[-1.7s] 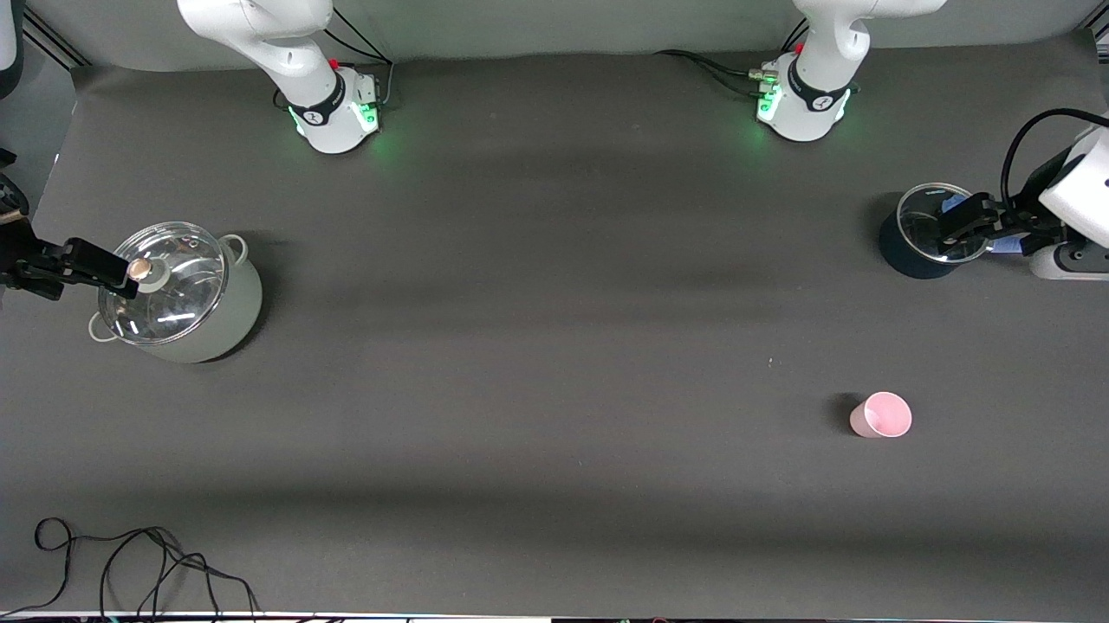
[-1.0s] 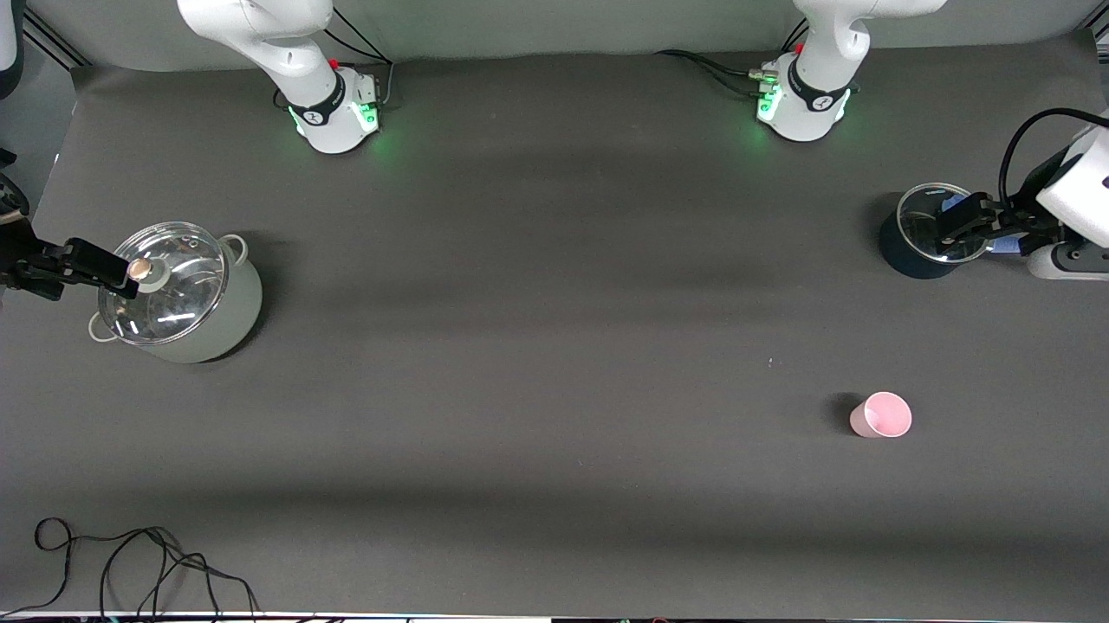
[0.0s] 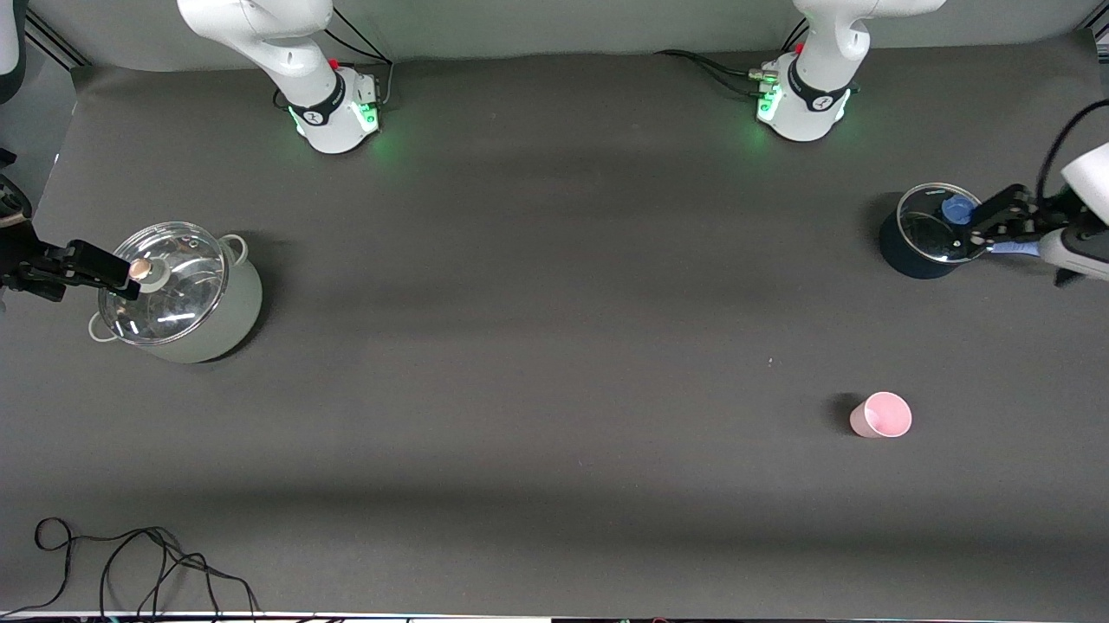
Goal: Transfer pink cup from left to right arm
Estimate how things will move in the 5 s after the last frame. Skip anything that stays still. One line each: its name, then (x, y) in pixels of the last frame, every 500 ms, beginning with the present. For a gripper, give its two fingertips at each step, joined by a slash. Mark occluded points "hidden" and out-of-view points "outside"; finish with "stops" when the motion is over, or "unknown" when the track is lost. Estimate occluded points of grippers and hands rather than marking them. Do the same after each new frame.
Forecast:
robot's left gripper: (969, 253)/(1050, 277) (1023, 284)/(1095, 335) (1037, 315)/(1086, 374) (1004, 331)/(1032, 389) (961, 356)/(985, 408) (920, 363)/(941, 411) (905, 372)/(926, 418) (893, 383)/(917, 428) (882, 393)/(907, 438) (866, 397)/(890, 442) (861, 406)/(878, 438)

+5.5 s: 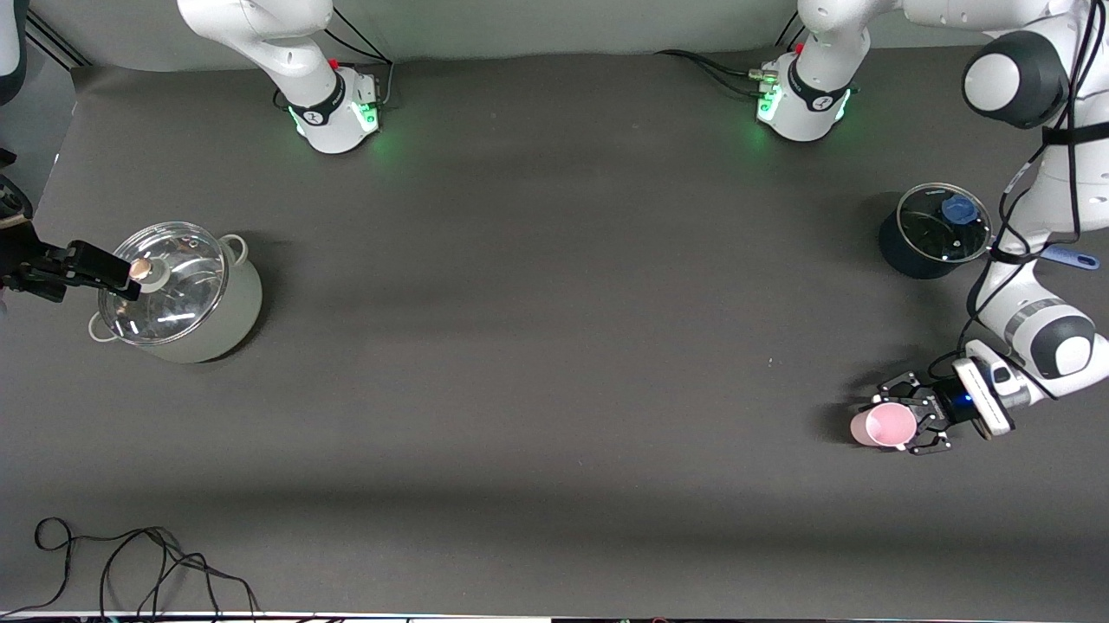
pink cup: (884, 426) (850, 407) (775, 354) (678, 307) (599, 258) (560, 230) (543, 217) stops
robot's left gripper: (863, 411)/(879, 444) (831, 397)/(845, 435) (756, 336)/(767, 377) (663, 297)/(675, 339) (582, 248)/(599, 290) (539, 221)/(558, 260) stops
robot's right gripper: (66, 295)/(134, 294) (66, 295)/(134, 294) (66, 295)/(134, 294) (66, 295)/(134, 294) (65, 295)/(134, 294) (62, 294)/(131, 294) (68, 285)/(136, 287) (144, 209)/(191, 240) (300, 129)/(330, 183) (411, 105)/(432, 167) (475, 117)/(494, 180)

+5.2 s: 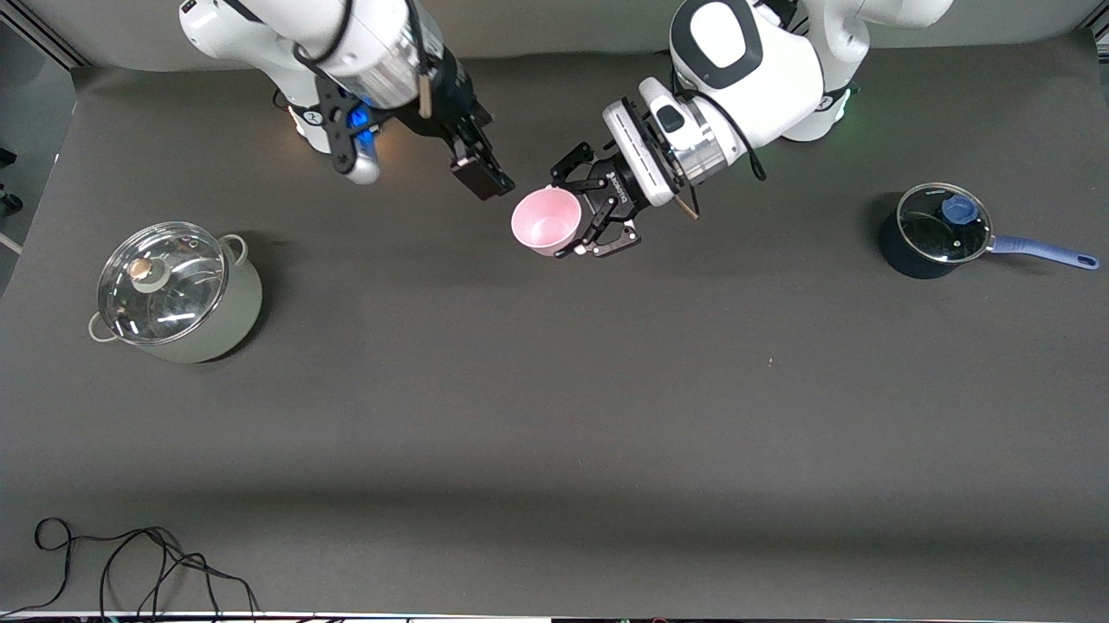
pink cup: (546, 222) (546, 222) (545, 220) (542, 218) (542, 217) (541, 217) (518, 227) (444, 246) (329, 271) (264, 308) (265, 350)
robot's left gripper: (534, 218)/(556, 258) (534, 218)/(556, 259) (534, 219)/(556, 260) (529, 214)/(550, 254) (530, 214)/(550, 255) (534, 208)/(566, 265) (540, 226)/(571, 280) (599, 274)/(623, 330) (703, 257)/(711, 309) (796, 234)/(820, 271) (877, 238)/(925, 271)
robot's right gripper: (486, 126)/(506, 188) (514, 147)/(538, 206) (522, 168)/(540, 214) (534, 198)/(535, 201) (534, 198)/(535, 201) (535, 197)/(536, 199) (528, 202)/(529, 204) (431, 229)/(434, 230) (298, 263)/(301, 264) (218, 303)/(221, 304) (229, 351)/(231, 352)

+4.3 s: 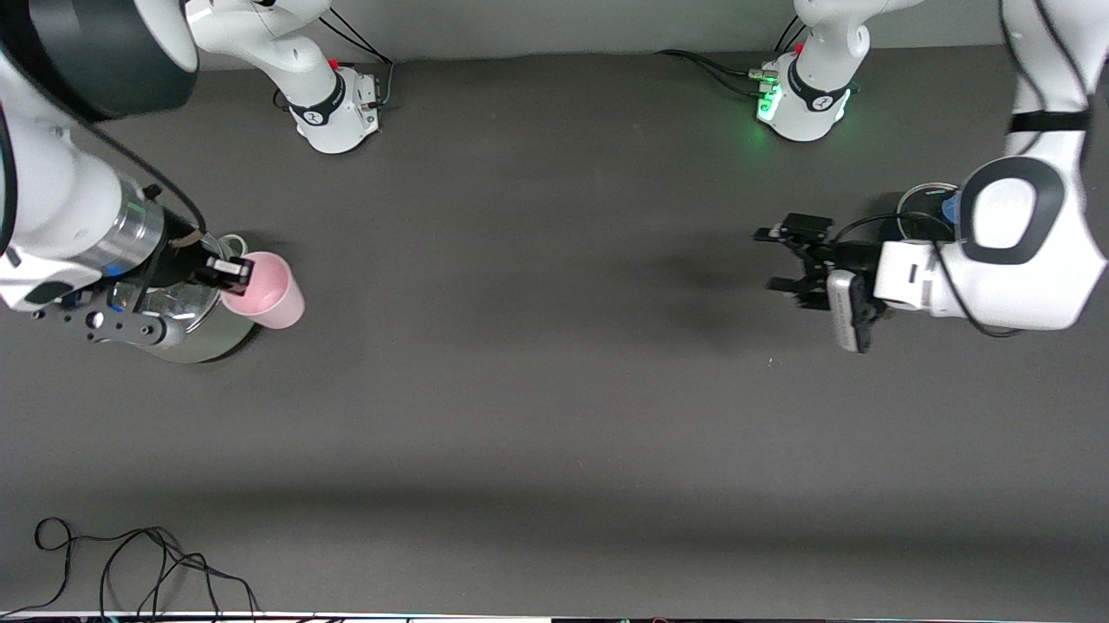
pink cup: (263, 289) (264, 330) (270, 364) (294, 365) (318, 367) (317, 374) stops
robot's left gripper: (753, 237)/(764, 282) (842, 236)/(879, 270) (925, 233)/(986, 259) (951, 241)/(1023, 253) (950, 252)/(1025, 256) (947, 253)/(1023, 257) (945, 254)/(1021, 257) (951, 255)/(1027, 257) (948, 254)/(1024, 258) (938, 255)/(1012, 260) (935, 255)/(1009, 260)
robot's right gripper: (240, 286)/(243, 286) (218, 330)/(221, 330) (250, 365)/(252, 366) (281, 370)/(284, 370) (300, 365)/(302, 365) (299, 372)/(301, 373) (283, 373)/(306, 377) (245, 377)/(290, 383) (197, 366)/(245, 371) (179, 346)/(229, 352) (174, 342)/(225, 348)

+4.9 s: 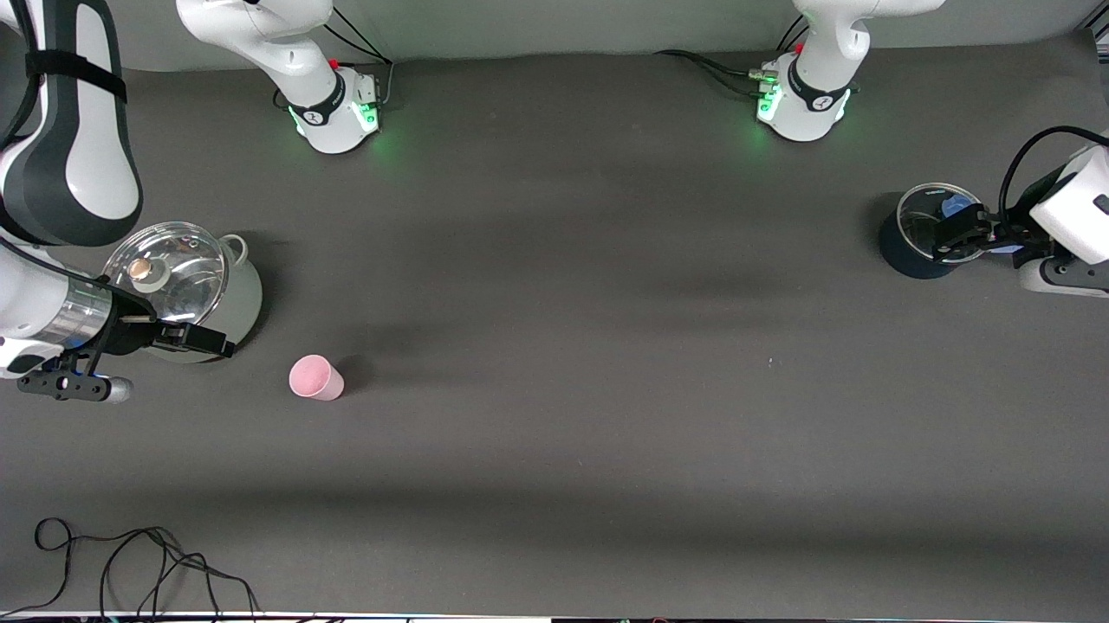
robot's right gripper: (178, 344)/(228, 350) (155, 331)/(214, 334) (118, 294)/(183, 296) (100, 257)/(166, 259) (98, 243)/(163, 242) (106, 254)/(170, 253) (106, 261)/(171, 261) (105, 261)/(169, 262) (101, 269)/(166, 269) stops

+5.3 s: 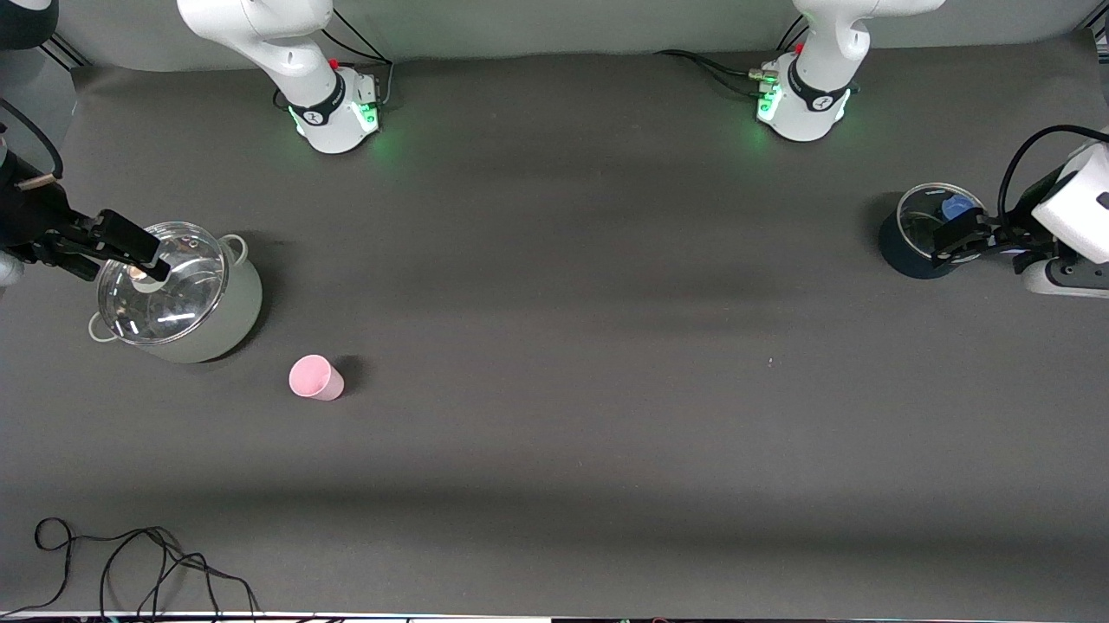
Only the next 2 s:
robot's right gripper: (98, 275)/(163, 275) (111, 256)/(176, 257) stops

